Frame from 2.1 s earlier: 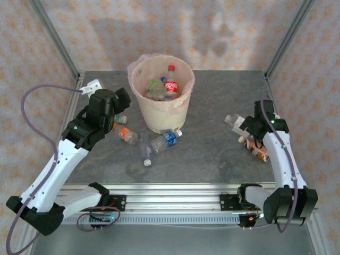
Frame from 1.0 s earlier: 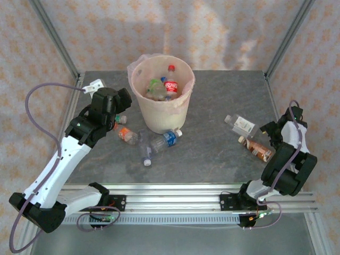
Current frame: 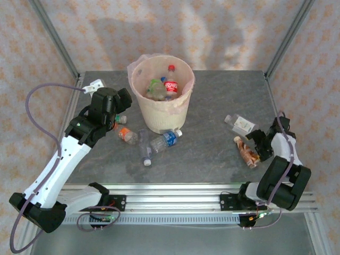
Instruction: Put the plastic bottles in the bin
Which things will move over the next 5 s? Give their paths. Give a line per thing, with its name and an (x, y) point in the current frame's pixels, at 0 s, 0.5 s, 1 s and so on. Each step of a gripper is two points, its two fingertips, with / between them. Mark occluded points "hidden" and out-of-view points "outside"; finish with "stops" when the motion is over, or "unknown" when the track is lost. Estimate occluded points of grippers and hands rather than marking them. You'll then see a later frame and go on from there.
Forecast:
brown-label coffee bottle: (246, 152) (236, 153) (225, 154) (221, 154) (218, 146) (209, 112) (186, 72) (170, 67) (168, 74) (165, 76) (166, 72)
robot's left gripper: (102, 103)/(122, 93) (102, 103)/(123, 93) (102, 103)/(122, 93) (102, 103)/(123, 93) (101, 103)/(121, 93) (99, 105)/(119, 94) (96, 106)/(116, 94) stops
robot's right gripper: (249, 140)/(257, 155) (239, 140)/(249, 155) (225, 147)/(240, 159) (215, 151)/(229, 160) (214, 148)/(223, 153) (202, 108)/(212, 112) (178, 72)/(188, 76) (164, 72)/(173, 74) (152, 79)/(167, 82) (145, 81)/(159, 84) (155, 73)/(163, 74)

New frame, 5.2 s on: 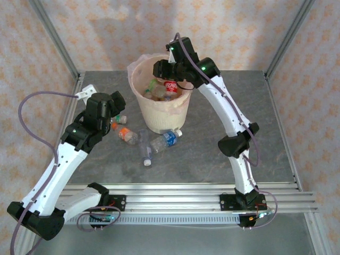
brown-label coffee bottle: (166, 71) (165, 73) (162, 74) (161, 73) stops
square clear bottle with white label: hidden (242, 126) (242, 126) (242, 126) (242, 126) (242, 126) (242, 126) (242, 126) (242, 126) (238, 129) (227, 139)
robot's left gripper: (95, 107)/(115, 95) (95, 107)/(115, 95) (96, 107)/(115, 95) (95, 107)/(115, 95) (95, 107)/(115, 95) (95, 107)/(114, 95) (95, 107)/(114, 95) (94, 107)/(114, 95) (92, 108)/(112, 96) (91, 111)/(111, 99) (93, 117)/(113, 106)
robot's right gripper: (155, 71)/(163, 72) (161, 72)/(167, 73) (174, 72)/(181, 73) (171, 69)/(182, 70) (195, 64)/(217, 67) (231, 104)/(252, 111) (243, 116)/(261, 126) (246, 105)/(262, 115) (246, 109)/(259, 119) (240, 118)/(252, 130) (230, 128)/(240, 141)

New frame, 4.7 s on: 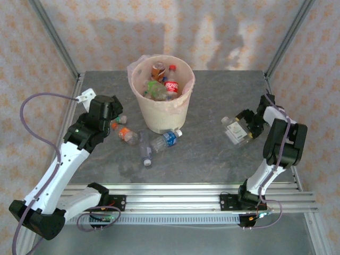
square clear bottle with white label: (236, 132) (222, 144) (222, 144) (222, 145) (222, 145) (227, 140) (228, 138) (226, 137) (222, 136) (220, 127) (219, 104)
robot's left gripper: (91, 112)/(111, 100) (92, 118)/(112, 107) (92, 119)/(112, 107) (92, 119)/(112, 107) (92, 119)/(112, 107) (91, 119)/(111, 108) stops
robot's right gripper: (238, 120)/(248, 133) (225, 131)/(236, 144) (223, 129)/(238, 142) (217, 140)/(237, 144) (213, 146)/(232, 144) (219, 134)/(238, 136) (219, 128)/(238, 132) (219, 131)/(236, 138) (212, 134)/(230, 140) (213, 138)/(228, 142) (211, 116)/(225, 121)

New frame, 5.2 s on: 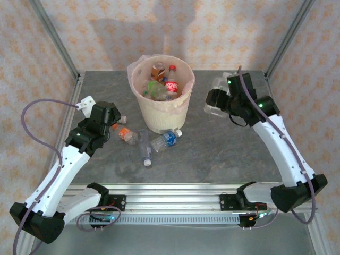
square clear bottle with white label: (219, 96) (193, 61) (160, 71) (158, 77) (156, 83) (154, 89) stops
clear bottle with green band: (112, 118) (112, 118) (112, 118) (112, 118) (112, 118) (112, 118) (112, 118) (112, 118) (112, 115) (111, 110) (110, 105)
robot's left gripper: (89, 120)/(109, 108) (90, 120)/(109, 108) (91, 120)/(110, 108) (91, 120)/(110, 108) (92, 120)/(111, 108) (92, 120)/(112, 109) (90, 122)/(107, 109) (93, 124)/(104, 109) (98, 122)/(108, 107) (101, 123)/(108, 112) (99, 107)/(104, 98)
robot's right gripper: (211, 98)/(226, 104) (181, 65)/(197, 67) (153, 75)/(170, 73) (149, 86)/(165, 81) (142, 92)/(162, 85) (144, 88)/(165, 81) (165, 81)/(189, 76) (194, 96)/(219, 96) (204, 100)/(229, 103) (205, 101)/(229, 104) (206, 103)/(230, 107)

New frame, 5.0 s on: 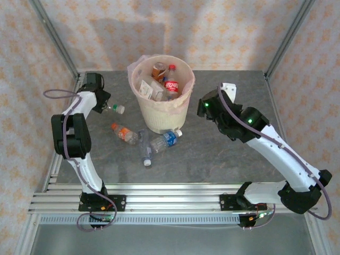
clear bottle with green band: (110, 105) (106, 84) (125, 67) (164, 62) (173, 79) (174, 84) (175, 86) (177, 88) stops
robot's left gripper: (100, 107)/(105, 98) (85, 74)/(92, 64) (111, 58)/(120, 48) (153, 47)/(164, 41) (167, 64)/(180, 62) (165, 72)/(182, 72) (167, 73)/(181, 73) (165, 78)/(182, 79) (147, 81)/(167, 80) (98, 107)/(119, 97) (93, 134)/(111, 121)
robot's right gripper: (206, 103)/(229, 107) (208, 104)/(232, 108) (210, 106)/(233, 111) (212, 107)/(235, 113) (213, 108)/(236, 114) (212, 108)/(235, 114) (211, 109)/(234, 115) (210, 109)/(233, 115) (208, 110)/(231, 116) (197, 127)/(216, 134) (173, 138)/(190, 146)

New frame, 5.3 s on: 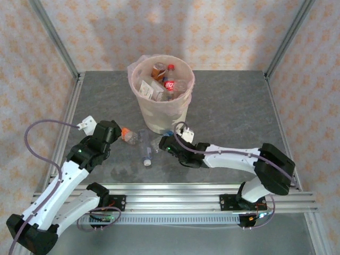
blue-label water bottle: (166, 140) (166, 140) (171, 140) (183, 140) (191, 140) (194, 139) (195, 140) (206, 121) (216, 103) (190, 82) (172, 72)
robot's left gripper: (93, 138)/(111, 125) (94, 139)/(111, 126) (96, 139)/(114, 127) (96, 139)/(114, 127) (96, 139)/(114, 127) (96, 139)/(113, 126) (96, 139)/(113, 126) (97, 139)/(114, 127) (100, 139)/(117, 127) stops
robot's right gripper: (164, 142)/(181, 149) (158, 139)/(175, 147) (163, 137)/(179, 145) (179, 142)/(195, 150) (184, 137)/(201, 143) (189, 138)/(205, 142) (191, 137)/(202, 140) (204, 127)/(215, 131) (208, 94)/(221, 97) (174, 69)/(187, 68) (158, 72)/(171, 69)

